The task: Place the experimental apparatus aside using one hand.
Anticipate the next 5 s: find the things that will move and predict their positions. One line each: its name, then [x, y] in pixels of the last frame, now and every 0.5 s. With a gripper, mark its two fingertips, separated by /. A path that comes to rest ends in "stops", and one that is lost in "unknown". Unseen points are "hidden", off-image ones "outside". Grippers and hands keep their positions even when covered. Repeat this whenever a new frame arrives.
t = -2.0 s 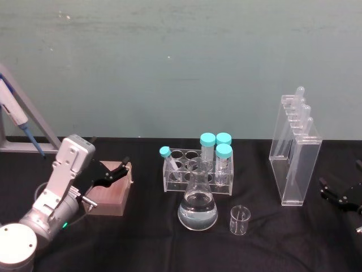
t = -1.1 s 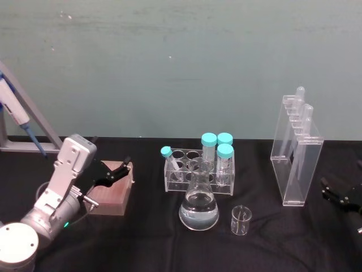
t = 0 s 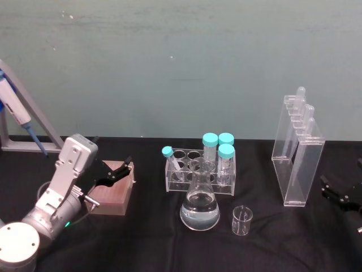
robot's right gripper: [325, 179]/[360, 163] [317, 177]/[354, 162] [301, 169]/[339, 157] [299, 157]/[340, 149] [294, 148]/[335, 142] [292, 139]/[332, 135] [291, 134]/[331, 131] [287, 132]/[326, 127] [290, 132]/[328, 129] [287, 132]/[325, 129] [285, 131]/[322, 128]

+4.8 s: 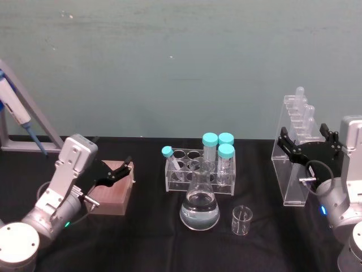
clear acrylic dropper rack: [297, 148] [297, 148] [297, 148] [296, 148] [296, 148] [295, 148] [294, 147] [290, 147] [290, 147] [294, 146] [304, 144]
robot's right gripper: [285, 132]/[323, 128] [285, 131]/[322, 128] [283, 131]/[320, 127] [281, 130]/[318, 126] [282, 128]/[319, 124] [282, 129]/[319, 125] [284, 128]/[318, 125] [289, 127]/[312, 125] [289, 127]/[312, 125] [293, 125]/[316, 122] [300, 121]/[323, 119]

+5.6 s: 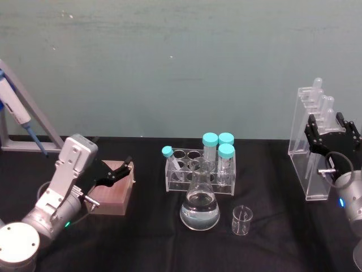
clear acrylic dropper rack: [316, 141] [330, 141] [343, 143] [355, 145] [361, 146] stops
robot's right gripper: [314, 119]/[338, 117] [330, 119]/[354, 117] [347, 121]/outside [360, 123]/outside outside outside outside outside outside stops

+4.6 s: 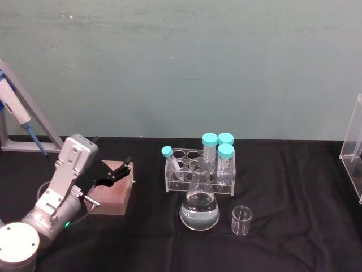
robot's right gripper: outside outside outside outside outside outside outside outside outside [326, 105]/outside [285, 126]/[317, 109]

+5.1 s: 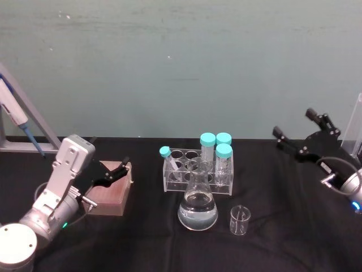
robot's right gripper: [279, 131]/[310, 114] [262, 152]/[290, 133] [249, 175]/[272, 152] [243, 193]/[262, 166] [239, 200]/[256, 173] [235, 205]/[252, 179] [233, 212]/[249, 186] [231, 218]/[247, 192] [231, 223]/[245, 197] [230, 223]/[243, 197] [229, 225]/[242, 199]

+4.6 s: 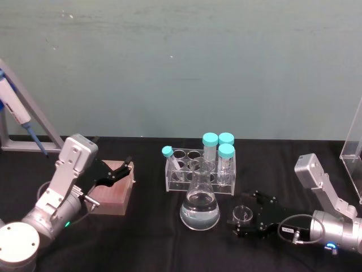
small glass beaker: [242, 220] [242, 220] [242, 220] [242, 220] [242, 219] [242, 219] [243, 218] [244, 216] [252, 202] [275, 176] [290, 164]
robot's right gripper: [229, 224]/[243, 197] [229, 225]/[242, 199] [228, 223]/[242, 198] [229, 224]/[243, 199] [229, 224]/[243, 199] [229, 222]/[242, 200] [232, 217]/[239, 204] [233, 216]/[240, 203] [242, 201]/[251, 189] [265, 172]/[277, 164] [281, 159]/[294, 153]

